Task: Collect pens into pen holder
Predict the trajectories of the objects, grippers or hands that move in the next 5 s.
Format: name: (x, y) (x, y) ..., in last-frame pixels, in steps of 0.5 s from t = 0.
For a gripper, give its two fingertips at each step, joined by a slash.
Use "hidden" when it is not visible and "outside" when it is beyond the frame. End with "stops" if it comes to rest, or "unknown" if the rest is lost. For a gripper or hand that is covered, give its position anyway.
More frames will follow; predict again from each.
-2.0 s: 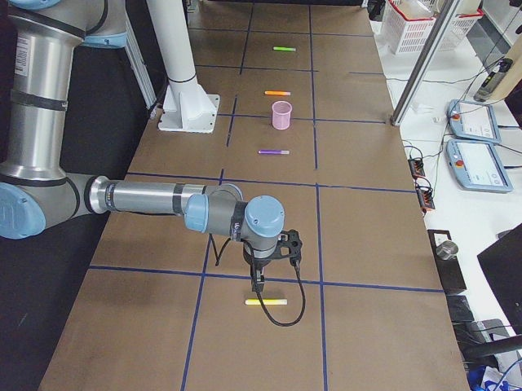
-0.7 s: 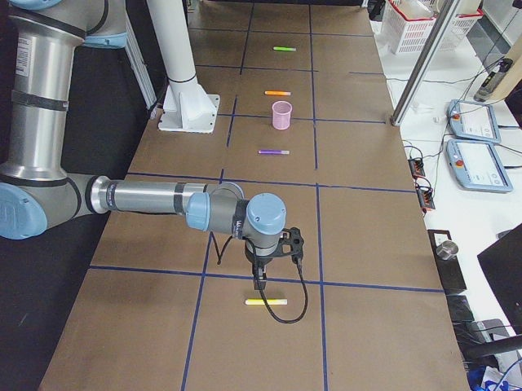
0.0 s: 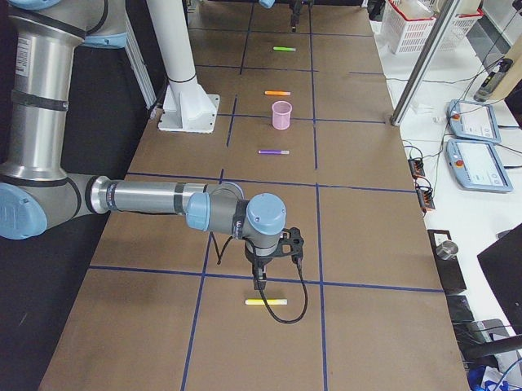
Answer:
green highlighter pen: (285, 49) (285, 49) (285, 49) (288, 48) (291, 46) (297, 47) (307, 50) (300, 68) (293, 86) (289, 99) (287, 106)
robot's left gripper: (296, 26)/(293, 34) (291, 41)/(289, 49) (289, 45)/(287, 51) (288, 48)/(287, 51) (290, 48)/(289, 50) (308, 44)/(307, 46) (316, 50)/(315, 51) (299, 76)/(298, 78) (297, 93)/(296, 95) (289, 100)/(287, 102) (289, 91)/(281, 99)

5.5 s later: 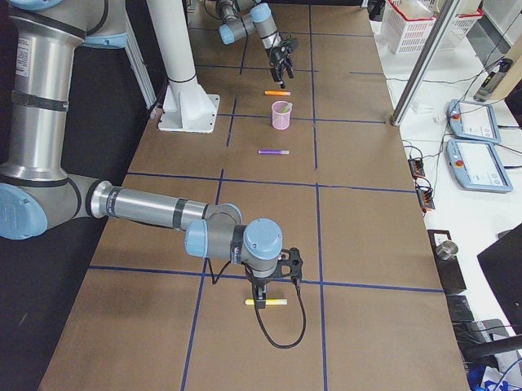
yellow highlighter pen: (266, 302) (266, 302) (266, 302) (266, 302) (266, 302) (268, 299) (280, 277) (302, 229) (312, 169) (312, 122) (302, 113)
robot's left gripper: (292, 79)/(284, 89) (299, 56)/(291, 63) (299, 50)/(291, 57) stops
robot's right gripper: (258, 270)/(259, 300) (261, 278)/(261, 307) (270, 287)/(272, 311) (272, 289)/(275, 310) (269, 291)/(272, 309) (270, 295)/(271, 303) (282, 281)/(283, 285) (307, 226)/(309, 230) (322, 154)/(325, 157) (315, 112)/(317, 115) (302, 94)/(303, 97)

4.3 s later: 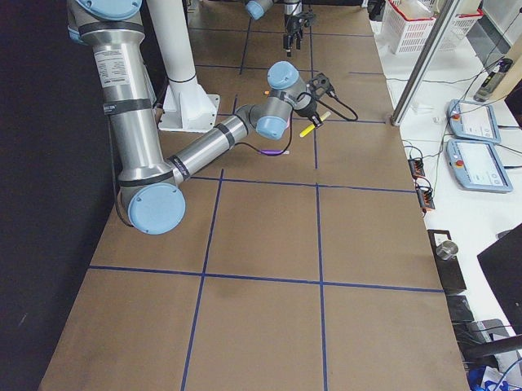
yellow highlighter pen: (315, 125) (306, 116) (296, 108) (287, 99) (286, 104) (284, 109) (283, 114) hidden hidden hidden hidden
robot's left gripper: (298, 50)/(290, 57) (298, 51)/(289, 58) (298, 51)/(289, 58) (298, 51)/(289, 58) (297, 52)/(289, 59) (290, 61)/(284, 69) (285, 75)/(282, 85) (284, 86)/(282, 95) (283, 90)/(282, 97) stops
robot's right gripper: (318, 122)/(320, 125) (306, 98)/(308, 101) (295, 93)/(296, 95) (290, 96)/(291, 98) (286, 91)/(288, 100) (291, 96)/(292, 111) (300, 107)/(301, 123) (300, 126)/(304, 143) stops

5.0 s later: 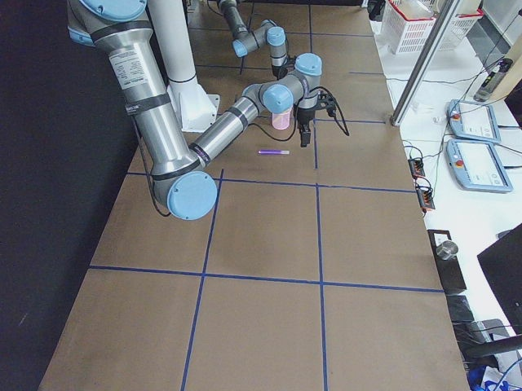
robot's left gripper: (282, 92)/(282, 96) (282, 93)/(281, 95) (282, 92)/(282, 94) (291, 80)/(290, 82) (297, 82)/(296, 83) (298, 94)/(296, 96) (293, 99)/(291, 101) (291, 103)/(289, 105) (293, 99)/(284, 104) (296, 91)/(286, 97) (297, 78)/(290, 86)
robot's right gripper: (300, 129)/(303, 146) (300, 129)/(303, 146) (300, 129)/(303, 146) (300, 129)/(303, 146) (300, 129)/(303, 146) (300, 129)/(303, 147) (300, 130)/(303, 147) (300, 130)/(303, 148) (300, 131)/(303, 148) (299, 131)/(302, 148) (293, 128)/(292, 143)

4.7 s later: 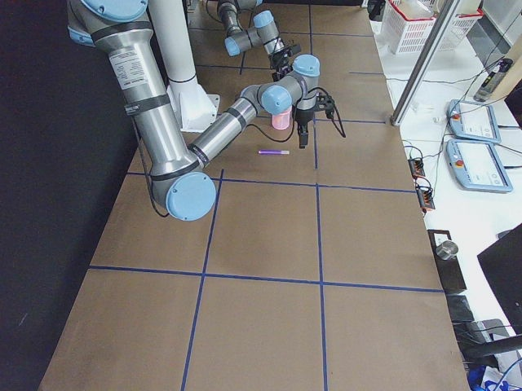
purple highlighter pen: (274, 152) (274, 152) (274, 152) (274, 152) (274, 152) (274, 152) (274, 152) (274, 152) (286, 133) (299, 115) (294, 108)
robot's left gripper: (297, 87)/(287, 94) (297, 73)/(290, 82) (295, 64)/(290, 72) stops
robot's right gripper: (299, 129)/(300, 146) (289, 129)/(287, 144) (280, 139)/(278, 152) (274, 145)/(273, 157) (272, 148)/(271, 158) (270, 150)/(270, 157) (269, 151)/(269, 156) (268, 152)/(268, 154) (278, 138)/(278, 141) (296, 112)/(295, 115) (297, 97)/(296, 100)

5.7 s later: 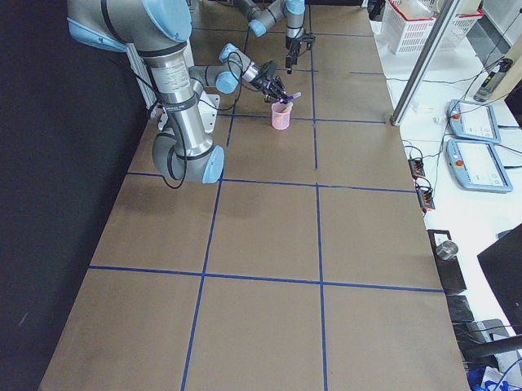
purple highlighter pen: (288, 99) (285, 106) (282, 112) (282, 114) (282, 114) (282, 114) hidden (282, 114) stops
robot's left gripper: (294, 65)/(289, 74) (294, 65)/(289, 74) (294, 65)/(289, 74) (294, 66)/(288, 74) (294, 65)/(289, 74) (299, 57)/(296, 66) (313, 33)/(309, 42) (317, 7)/(313, 16) outside/(302, 1) outside outside
robot's right gripper: (289, 100)/(287, 103) (287, 102)/(286, 105) (288, 100)/(285, 106) (286, 90)/(281, 104) (288, 95)/(285, 109) (293, 112)/(294, 127) (304, 149)/(312, 166) (304, 200)/(317, 222) (270, 246)/(276, 274) (261, 252)/(266, 281) (259, 253)/(263, 283)

